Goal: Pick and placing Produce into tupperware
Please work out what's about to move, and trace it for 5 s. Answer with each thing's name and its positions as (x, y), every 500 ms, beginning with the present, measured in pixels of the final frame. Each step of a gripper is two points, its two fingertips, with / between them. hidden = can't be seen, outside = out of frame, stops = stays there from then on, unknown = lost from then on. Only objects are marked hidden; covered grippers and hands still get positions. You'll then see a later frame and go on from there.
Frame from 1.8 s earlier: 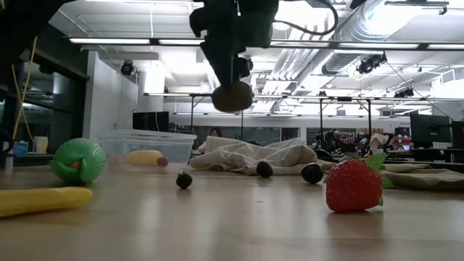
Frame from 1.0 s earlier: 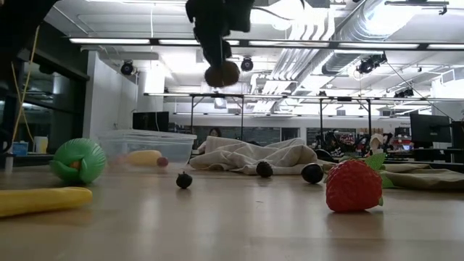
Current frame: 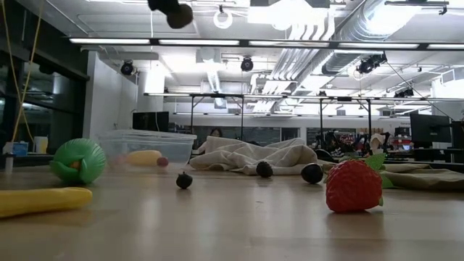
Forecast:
brown kiwi: (180, 16) (155, 19) (145, 63) (143, 93) (142, 114) (138, 129) (133, 144) (130, 153) stops
robot's left gripper: (175, 15)/(176, 8) (150, 17)/(151, 11) (140, 66)/(141, 61) (140, 92)/(143, 88) (139, 112)/(143, 109) (136, 128)/(142, 125) (135, 133)/(142, 130) (142, 128)/(148, 123) (155, 77)/(158, 64) (125, 31)/(124, 12) outside
robot's right gripper: outside outside outside outside outside outside outside outside outside/(337, 2) (312, 6)/(322, 27) (312, 39)/(318, 69)

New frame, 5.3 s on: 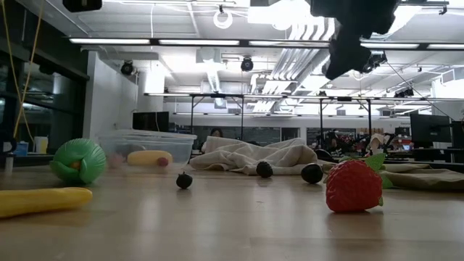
smooth dark plum: (312, 173) (312, 173) (312, 173) (312, 173) (312, 173) (312, 173) (312, 173) (312, 173) (309, 173) (301, 170) (275, 147)
robot's left gripper: outside (128, 18)/outside outside outside outside outside outside outside outside outside outside
robot's right gripper: (336, 54)/(329, 80) (343, 115)/(329, 123) (333, 162)/(319, 160) (333, 169)/(322, 166) (332, 181)/(321, 176) (331, 181)/(322, 177) (332, 181)/(325, 179) (332, 181)/(327, 180) (330, 180)/(329, 180) (324, 178)/(324, 178) (289, 151)/(289, 151)

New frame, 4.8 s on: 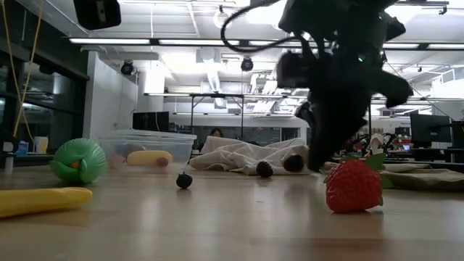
smooth dark plum: (294, 164) (247, 122) (202, 52) (185, 8) hidden hidden hidden hidden hidden hidden hidden
robot's left gripper: outside (156, 1)/outside (165, 11)/outside outside outside outside outside outside outside outside outside
robot's right gripper: (312, 170)/(312, 170) (262, 130)/(262, 130) (209, 62)/(209, 62) (192, 7)/(192, 7) outside outside outside outside stops

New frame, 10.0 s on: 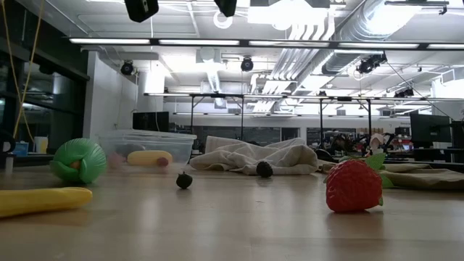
robot's left gripper: outside outside outside outside outside outside (176, 19)/(178, 6) (149, 75)/(154, 71) (148, 109)/(153, 106) (147, 117)/(152, 115) (145, 117)/(149, 116)
robot's right gripper: outside outside outside outside outside (203, 6)/(206, 25) (226, 27)/(229, 45) (225, 28)/(229, 46) (224, 30)/(229, 47) (224, 30)/(229, 47) (251, 75)/(261, 81)

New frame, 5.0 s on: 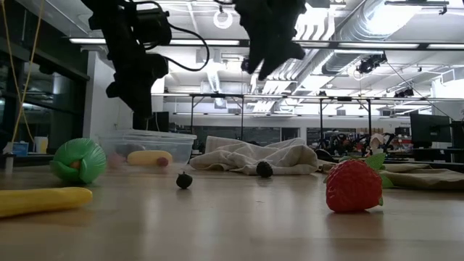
robot's left gripper: (145, 117)/(149, 116) (144, 117)/(149, 115) (144, 118)/(150, 115) (144, 116)/(150, 107) (150, 84)/(152, 69) (115, 33)/(111, 10) (102, 0)/outside (129, 40)/(98, 35) (134, 64)/(87, 57) (141, 73)/(76, 62) (133, 123)/(65, 120)
robot's right gripper: (251, 75)/(261, 81) (234, 73)/(244, 80) (233, 72)/(243, 80) (235, 72)/(243, 80) (275, 96)/(281, 103) (282, 95)/(290, 110) (278, 63)/(283, 86) (271, 65)/(279, 87) (280, 67)/(288, 89) (287, 72)/(295, 92) (297, 58)/(304, 78)

